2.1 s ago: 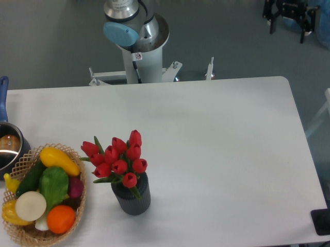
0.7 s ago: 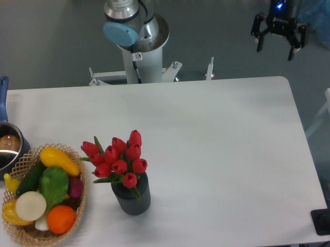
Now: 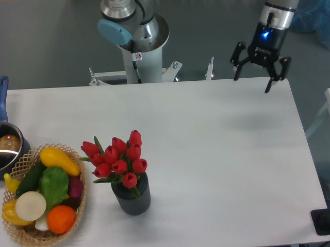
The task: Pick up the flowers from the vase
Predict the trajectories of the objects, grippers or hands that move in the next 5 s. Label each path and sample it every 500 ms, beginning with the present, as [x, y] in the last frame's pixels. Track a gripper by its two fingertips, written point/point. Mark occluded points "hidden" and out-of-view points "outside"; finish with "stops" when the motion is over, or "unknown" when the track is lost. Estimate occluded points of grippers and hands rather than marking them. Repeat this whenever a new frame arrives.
gripper: [265, 93]/[235, 82] [227, 121]/[202, 105] [201, 146]/[177, 127] [185, 163]/[164, 141] [167, 170]/[146, 146] [154, 176]/[135, 150] [150, 181]/[131, 154] [143, 185]/[125, 158] [136, 187]/[120, 160] [136, 189]/[120, 161] [133, 189]/[119, 166]

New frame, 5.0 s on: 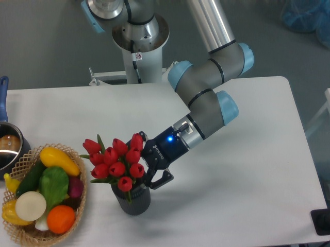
red tulip bouquet: [117, 166] [116, 168] [116, 170] [115, 167] [114, 161] [110, 153] [106, 142] [102, 133] [103, 124] [113, 117] [154, 107]
gripper: [133, 189]/[119, 166] [128, 186]/[119, 170] [126, 184]/[120, 174] [125, 182]/[119, 172] [124, 177]/[118, 166] [120, 170]/[113, 159] [117, 162]/[109, 150] [113, 152]/[105, 141] [113, 145]/[105, 133] [120, 142]/[111, 129] [148, 128]/[137, 117]

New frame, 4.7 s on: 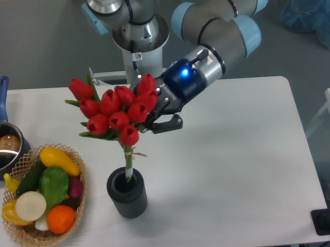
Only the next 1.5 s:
red tulip bouquet: [118, 115] [172, 104] [244, 89] [276, 90]
gripper: [128, 138]/[118, 126] [170, 125]/[158, 114] [253, 106]/[240, 100] [287, 99]/[273, 96]

